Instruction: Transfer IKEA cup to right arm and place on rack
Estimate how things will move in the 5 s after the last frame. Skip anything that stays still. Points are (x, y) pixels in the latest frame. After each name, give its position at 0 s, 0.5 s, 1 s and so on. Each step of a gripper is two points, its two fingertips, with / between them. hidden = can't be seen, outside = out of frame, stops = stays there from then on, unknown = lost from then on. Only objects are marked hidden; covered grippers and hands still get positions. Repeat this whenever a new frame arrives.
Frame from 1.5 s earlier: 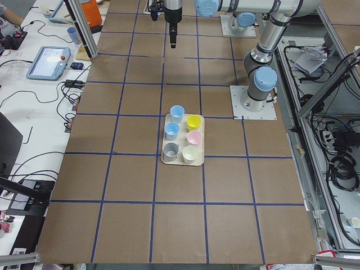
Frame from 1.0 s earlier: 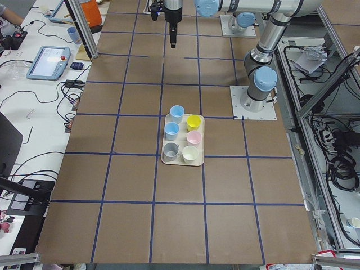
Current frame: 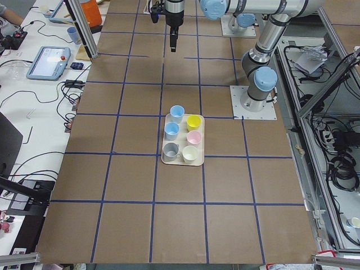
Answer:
robot's left gripper: (174, 57)/(175, 45) (180, 93)/(182, 78) (192, 131)/(194, 114) (193, 151)/(196, 134) (191, 163)/(194, 147) (190, 168)/(192, 152) (190, 169)/(192, 155) (191, 162)/(191, 162) (191, 159)/(191, 158) (190, 134)/(191, 133) (171, 85)/(171, 85)

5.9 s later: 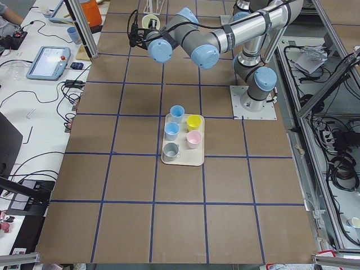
robot's left gripper: (148, 27)/(148, 26) (151, 2)/(151, 1) outside outside outside outside outside outside outside (160, 2)/outside (160, 3)/outside

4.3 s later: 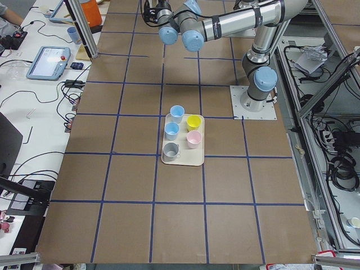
robot's left gripper: outside (160, 3)/outside (160, 3)/outside (160, 3)/outside (163, 8)/outside (170, 27)/(172, 10) (166, 51)/(171, 36) (163, 46)/(166, 35) (163, 41)/(163, 29) (163, 44)/(164, 33) (164, 44)/(164, 32)

